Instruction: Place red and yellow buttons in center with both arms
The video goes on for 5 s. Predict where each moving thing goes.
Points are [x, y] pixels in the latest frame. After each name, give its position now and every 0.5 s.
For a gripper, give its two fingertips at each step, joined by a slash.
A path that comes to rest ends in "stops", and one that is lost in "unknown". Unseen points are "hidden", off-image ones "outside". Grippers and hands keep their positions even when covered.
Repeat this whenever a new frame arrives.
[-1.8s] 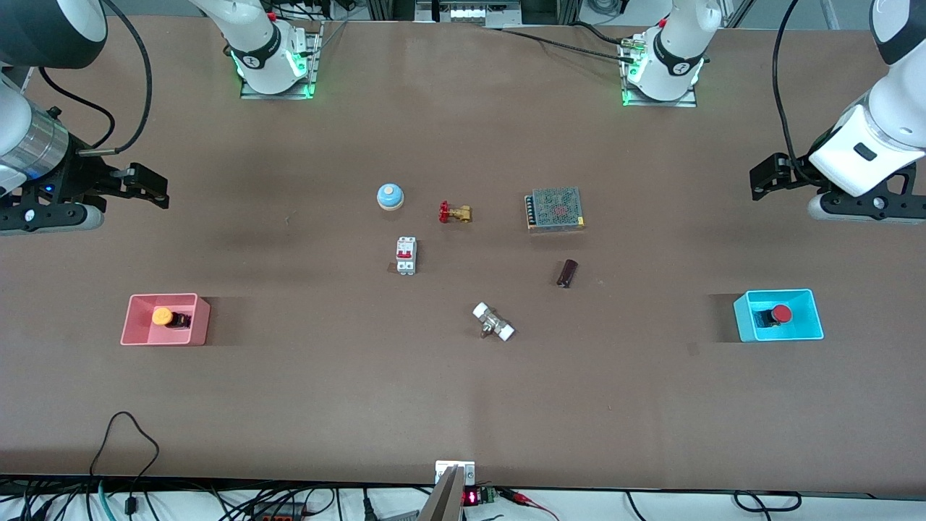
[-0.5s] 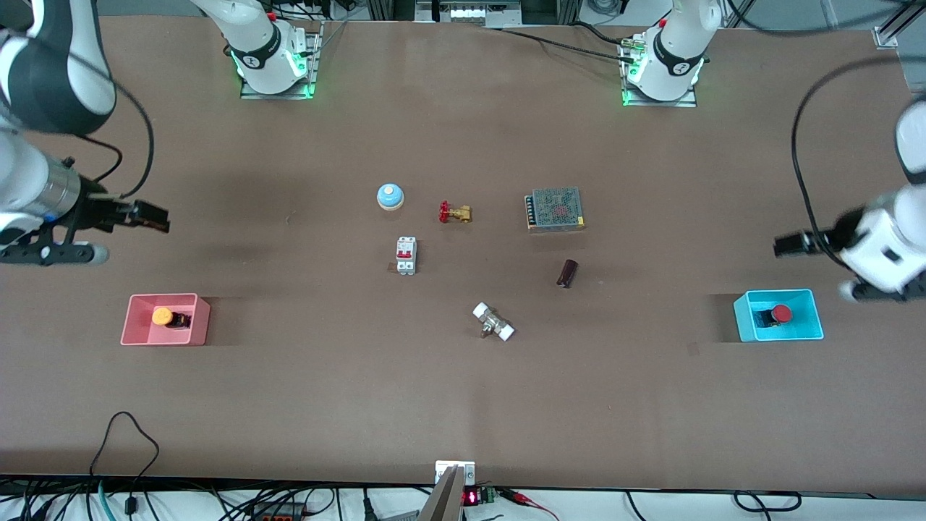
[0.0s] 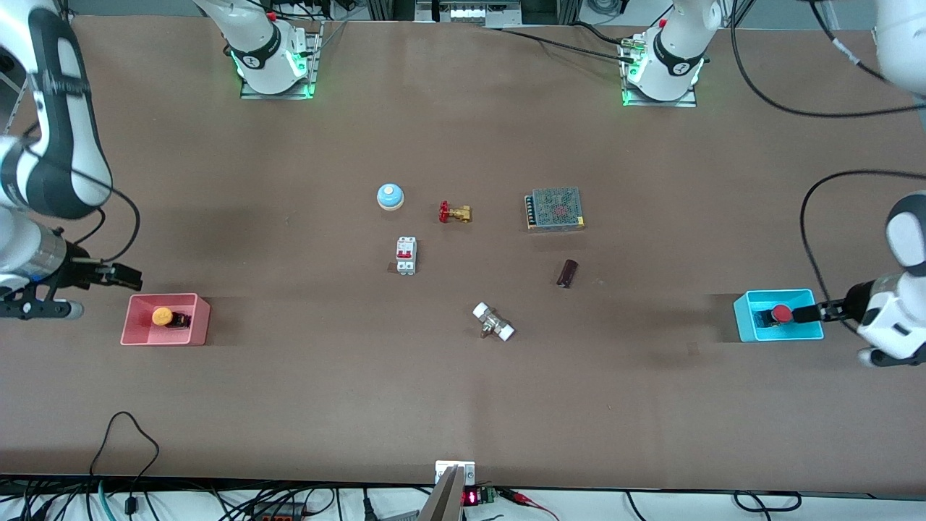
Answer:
red push button: [777, 316] [777, 316] [777, 316] [777, 316] [752, 304] [711, 285] [656, 276] [632, 277] stops
robot's left gripper: [796, 317]/[841, 311] [766, 329]/[807, 330] [757, 320]/[796, 322] [761, 318]/[779, 320] [788, 316]/[804, 317] [737, 281]/[754, 281] [643, 283]/[658, 283] [622, 281]/[636, 281] [617, 285]/[647, 283] [646, 274]/[691, 271] [681, 254]/[734, 253]
robot's right gripper: [90, 285]/[138, 286] [116, 309]/[160, 308] [132, 321]/[174, 318] [141, 323]/[182, 320] [145, 327]/[186, 323] [147, 325]/[187, 321] [150, 324]/[189, 320] [148, 324]/[188, 320] [148, 325]/[187, 321] [146, 327]/[186, 323] [155, 327]/[183, 324]

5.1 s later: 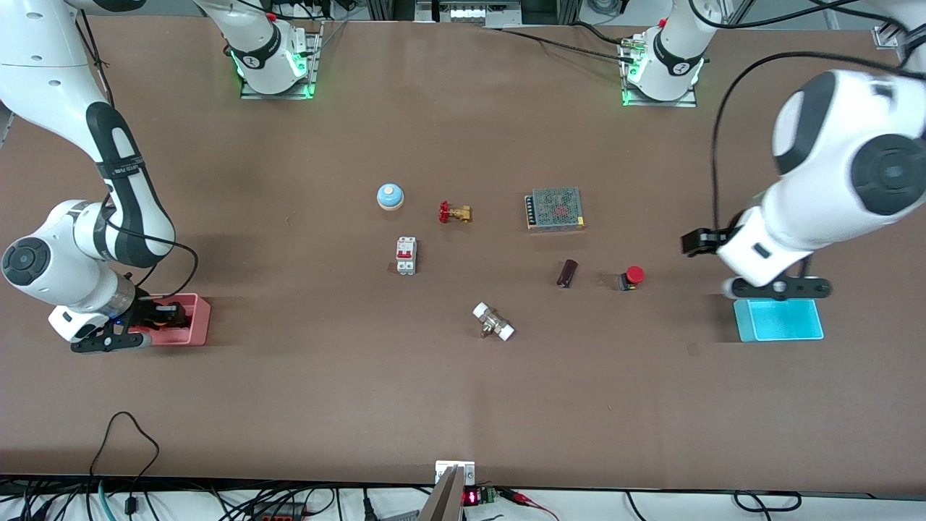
yellow push button: [171, 317] [171, 317] [181, 281] [203, 253] [280, 263] [305, 269] stops
robot's left gripper: [692, 251]/[746, 251] [747, 247]/[804, 251] [777, 213]/[836, 220] [770, 208]/[828, 216] [767, 207]/[826, 215] [767, 205]/[825, 214] [768, 204]/[826, 213] [768, 202]/[826, 210] [771, 199]/[831, 207] [771, 198]/[830, 207] [763, 197]/[823, 207]
robot's right gripper: [158, 327]/[182, 324] [161, 325]/[178, 323] [138, 298]/[157, 295] [198, 260]/[217, 258] [281, 272]/[298, 271] [297, 280]/[313, 279] [298, 281]/[314, 279] [299, 280]/[315, 279] [300, 280]/[316, 279] [292, 281]/[324, 278] [261, 295]/[302, 293]

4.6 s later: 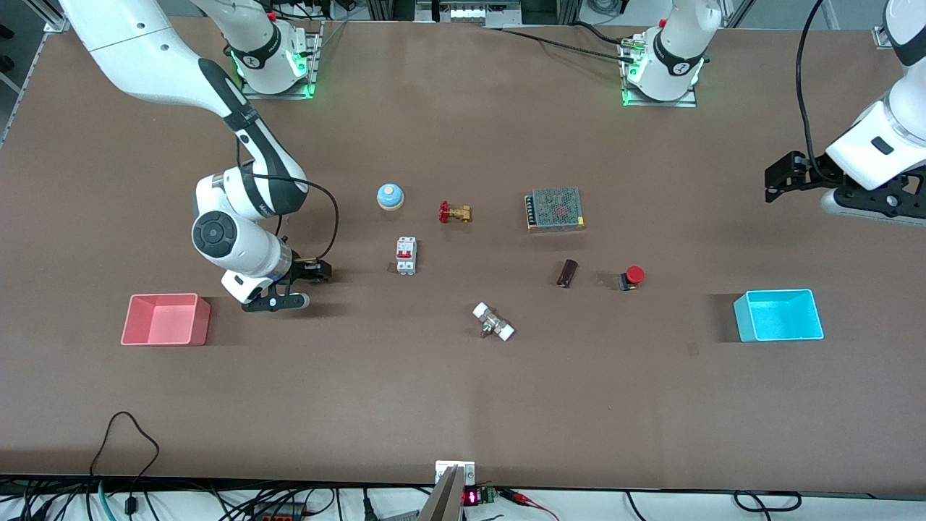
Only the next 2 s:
robot's right gripper: [292, 281]/[324, 278] [242, 292]/[285, 290] [116, 221]/[168, 228] [90, 178]/[146, 187] [97, 184]/[152, 193]

